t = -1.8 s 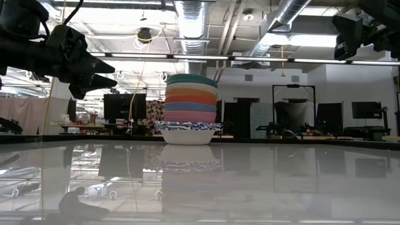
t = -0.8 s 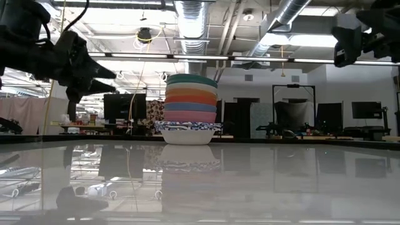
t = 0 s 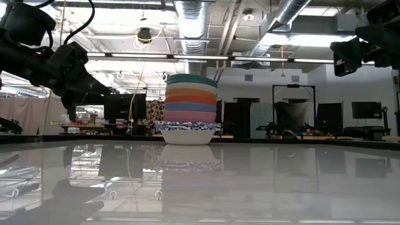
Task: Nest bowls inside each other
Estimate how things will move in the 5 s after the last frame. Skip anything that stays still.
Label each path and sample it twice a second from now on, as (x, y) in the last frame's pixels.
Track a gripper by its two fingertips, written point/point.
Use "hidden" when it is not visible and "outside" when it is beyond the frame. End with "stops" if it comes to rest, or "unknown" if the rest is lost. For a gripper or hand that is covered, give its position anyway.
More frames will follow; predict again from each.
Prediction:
robot's left gripper: (109, 102)/(109, 94) (109, 102)/(109, 94) (109, 102)/(109, 94) (109, 102)/(109, 94) (110, 90)/(110, 80) (110, 77)/(109, 66) stops

